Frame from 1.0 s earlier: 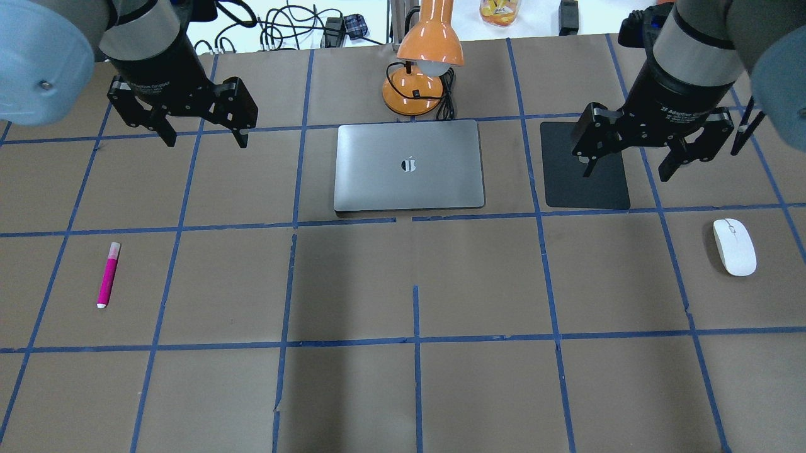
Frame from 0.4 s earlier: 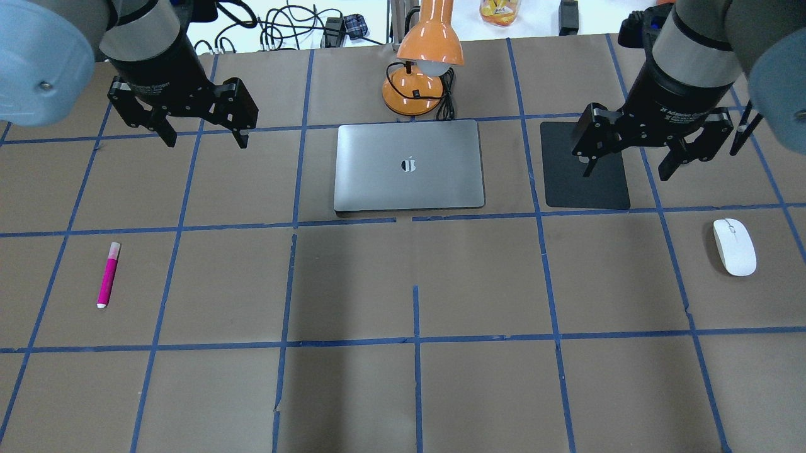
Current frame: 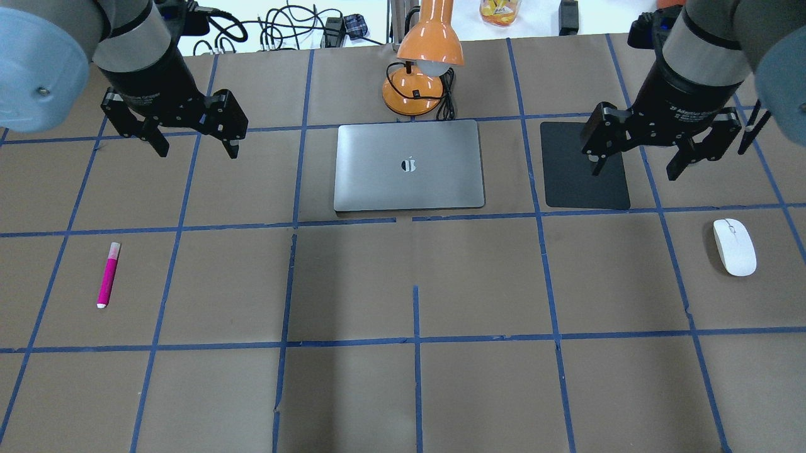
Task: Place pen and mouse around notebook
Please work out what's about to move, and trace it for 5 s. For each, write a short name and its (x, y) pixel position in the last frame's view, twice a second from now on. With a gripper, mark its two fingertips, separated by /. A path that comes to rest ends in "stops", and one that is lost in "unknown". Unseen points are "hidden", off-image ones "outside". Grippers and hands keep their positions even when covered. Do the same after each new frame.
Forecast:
pink marker pen: (108, 274) (108, 274) (108, 274) (108, 274) (109, 274) (111, 274) (123, 271) (143, 265) (216, 259) (304, 269) (383, 277)
robot's left gripper: (169, 152)/(233, 153) (121, 188)/(177, 190) (86, 235)/(134, 239) (82, 268)/(124, 270) (93, 277)/(129, 277) (108, 277)/(121, 277) (111, 275)/(119, 275) (137, 269)/(145, 268) (216, 256)/(225, 252) (312, 262)/(318, 255) (379, 285)/(381, 276)
robot's right gripper: (597, 171)/(667, 175) (689, 156)/(757, 164) (726, 153)/(784, 155) (725, 175)/(778, 178) (712, 212)/(761, 216) (705, 227)/(753, 231) (707, 232)/(755, 236) (708, 235)/(757, 238) (707, 237)/(754, 240) (712, 238)/(746, 240) (716, 236)/(746, 239)

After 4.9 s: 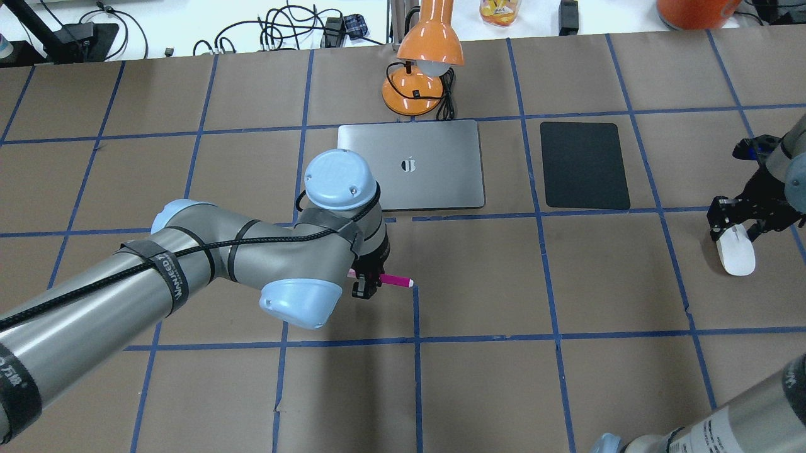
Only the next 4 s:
pink marker pen: (379, 278) (408, 272) (413, 277) stops
white computer mouse: (735, 247) (738, 224) (699, 195) (637, 173) (602, 161) (587, 157) stops
robot's left gripper: (375, 282)/(377, 273) (405, 279)/(406, 271) (413, 281)/(414, 273) (409, 278)/(416, 247) (360, 251)/(402, 226) (301, 207)/(356, 205) (258, 199)/(316, 195) (218, 171)/(280, 163) (210, 164)/(273, 156)
robot's right gripper: (715, 237)/(746, 239) (719, 215)/(750, 217) (679, 184)/(710, 186) (619, 162)/(648, 166) (580, 149)/(607, 154) (574, 148)/(600, 153) (570, 144)/(608, 150) (574, 130)/(623, 136) (576, 132)/(638, 136)

